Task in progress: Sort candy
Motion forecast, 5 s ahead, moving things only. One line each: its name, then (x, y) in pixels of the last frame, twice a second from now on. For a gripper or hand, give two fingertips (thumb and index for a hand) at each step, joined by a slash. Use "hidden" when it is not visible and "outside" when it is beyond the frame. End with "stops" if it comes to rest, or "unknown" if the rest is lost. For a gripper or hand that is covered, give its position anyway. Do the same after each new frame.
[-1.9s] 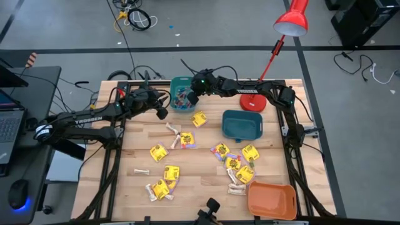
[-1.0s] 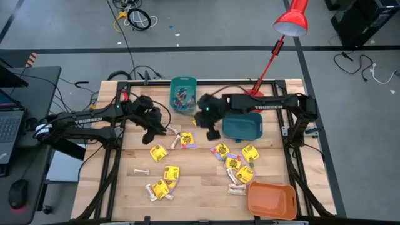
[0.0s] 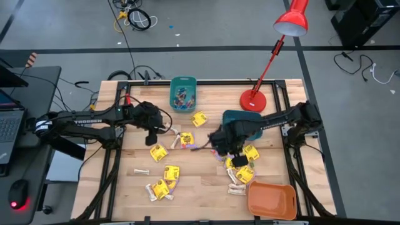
robot's left gripper: (165, 129)/(165, 132) (169, 123)/(170, 127) stops
robot's right gripper: (233, 153)/(233, 153) (242, 152)/(242, 152) (239, 146)/(239, 146) (237, 142)/(237, 142) (237, 146)/(237, 146) (235, 147)/(235, 147) (233, 147)/(231, 143) (232, 147)/(229, 143) (232, 148)/(231, 147) (226, 146)/(225, 145) (205, 123)/(205, 122)

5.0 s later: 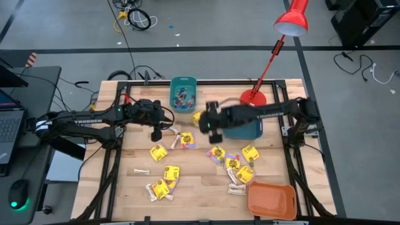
robot's left gripper: (172, 122)/(172, 125) (168, 116)/(168, 120) (167, 112)/(168, 115) (168, 110)/(169, 114) (168, 110)/(169, 114) (168, 112)/(169, 115) (168, 111)/(169, 115) (169, 111)/(170, 115) (170, 114)/(171, 118) stops
robot's right gripper: (205, 123)/(205, 122) (189, 88)/(189, 88) (192, 89)/(192, 89) (190, 92)/(190, 92) (190, 95)/(191, 93) (197, 103)/(198, 101) (225, 141)/(225, 138) (228, 157)/(227, 153) (222, 162)/(222, 156) (221, 164)/(222, 157) (219, 166)/(220, 160)

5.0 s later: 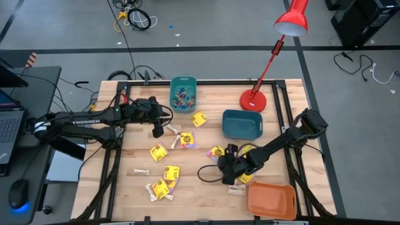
small blue wrapped candy: hidden hidden hidden hidden hidden hidden hidden hidden hidden (182, 121) (183, 91)
robot's right gripper: (219, 166)/(220, 160) (221, 165)/(221, 159) (222, 163)/(224, 158) (223, 164)/(225, 156) (222, 164)/(224, 155) (223, 163)/(224, 159) (222, 162)/(223, 158) (215, 160)/(216, 155) (194, 155)/(195, 150) (179, 133)/(179, 128) (183, 95)/(183, 91)

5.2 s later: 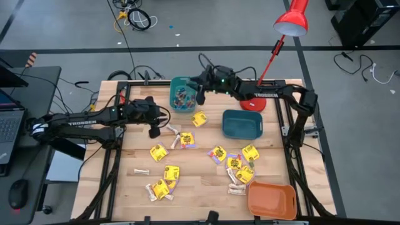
small blue wrapped candy: (184, 79) (191, 77) (190, 71) (187, 74) (182, 82) (185, 86) (186, 89) (185, 90) (183, 93) stops
human hand: outside (217, 224)/(219, 219) (215, 222)/(217, 215) (210, 218)/(212, 211) (204, 218)/(206, 210) (207, 219)/(211, 211) (209, 220)/(214, 213) (209, 221)/(214, 213) (207, 222)/(212, 215) outside outside
robot's left gripper: (166, 116)/(167, 119) (169, 109)/(170, 113) (167, 106)/(168, 110) stops
robot's right gripper: (187, 84)/(188, 80) (191, 79)/(192, 75) (190, 72)/(192, 68) (186, 75)/(187, 71) (183, 84)/(184, 80) (187, 89)/(189, 85) (188, 91)/(190, 88) (187, 91)/(189, 88) (183, 90)/(186, 84) (188, 94)/(188, 87) (225, 131)/(224, 125)

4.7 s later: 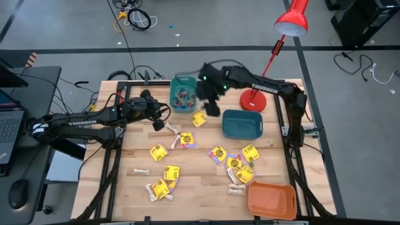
small green wrapped candy: (251, 163) (251, 163) hidden hidden hidden hidden hidden hidden hidden hidden (185, 94)
robot's right gripper: (201, 109)/(200, 102) (235, 141)/(235, 135) (250, 160)/(255, 156) (250, 167)/(256, 163) (248, 167)/(254, 163) (249, 167)/(254, 163) (252, 167)/(253, 166) (246, 159)/(247, 158) (212, 122)/(213, 122) (194, 99)/(195, 99) (187, 97)/(188, 96)

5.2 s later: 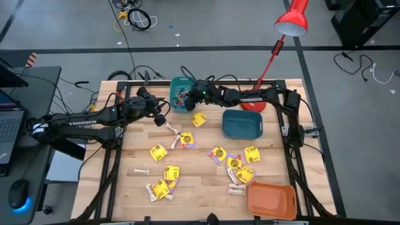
robot's left gripper: (164, 99)/(167, 102) (165, 98)/(167, 102) (167, 107)/(168, 110) (170, 121)/(170, 125) (167, 125)/(167, 129) (163, 139)/(162, 143) (162, 147)/(161, 151) (167, 138)/(167, 142) (173, 132)/(173, 136) (175, 134)/(175, 138) (172, 136)/(172, 140)
robot's right gripper: (187, 94)/(188, 93) (188, 93)/(191, 91) (187, 101)/(189, 97) (219, 139)/(219, 135) (221, 163)/(221, 158) (208, 161)/(208, 157) (199, 157)/(198, 153) (198, 151)/(197, 146) (198, 141)/(198, 137) (192, 132)/(192, 128) (189, 119)/(190, 115)

